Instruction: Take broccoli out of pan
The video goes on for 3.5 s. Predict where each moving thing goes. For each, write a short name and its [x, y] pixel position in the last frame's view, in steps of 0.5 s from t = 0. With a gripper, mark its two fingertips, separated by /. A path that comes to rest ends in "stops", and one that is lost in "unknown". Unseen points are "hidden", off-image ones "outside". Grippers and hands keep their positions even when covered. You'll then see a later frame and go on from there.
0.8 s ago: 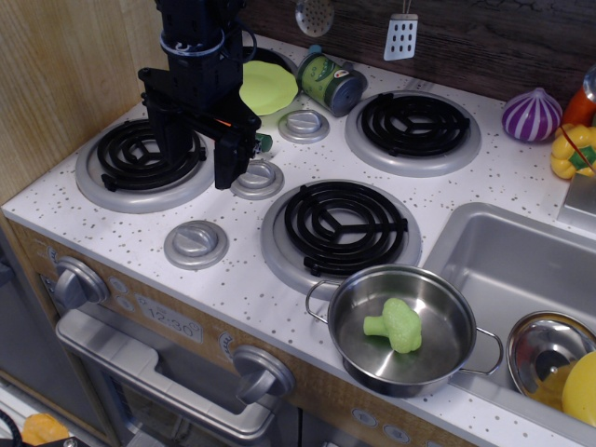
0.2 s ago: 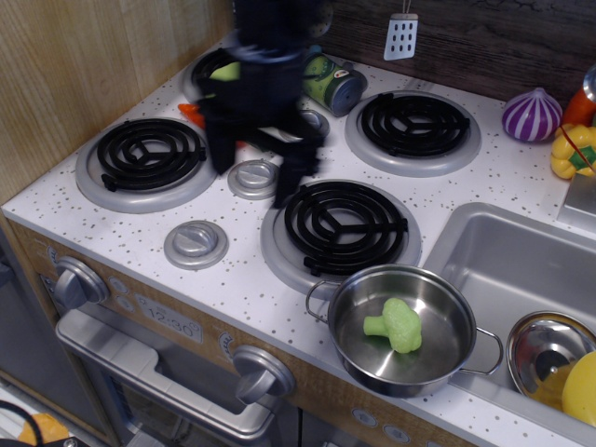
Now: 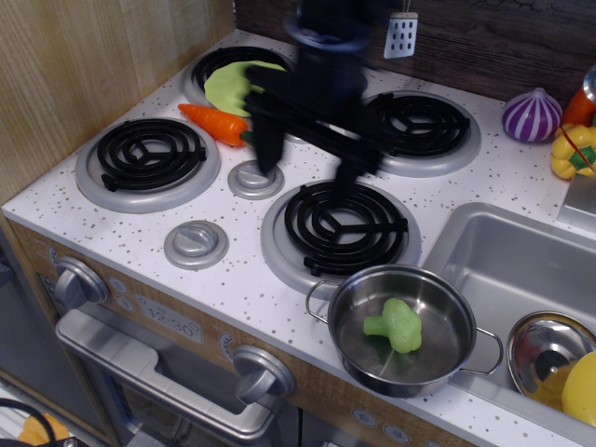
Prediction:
green toy broccoli: [396, 326] [396, 326] [396, 326] [396, 326] [393, 298] [390, 263] [375, 226] [340, 186]
black robot gripper: [266, 174]/[337, 205] [368, 271]/[440, 307] [373, 307]/[443, 341] [364, 327]/[430, 358] [360, 305]/[423, 334] [356, 274]/[417, 299] [342, 239]/[397, 261] [316, 199]/[359, 219]

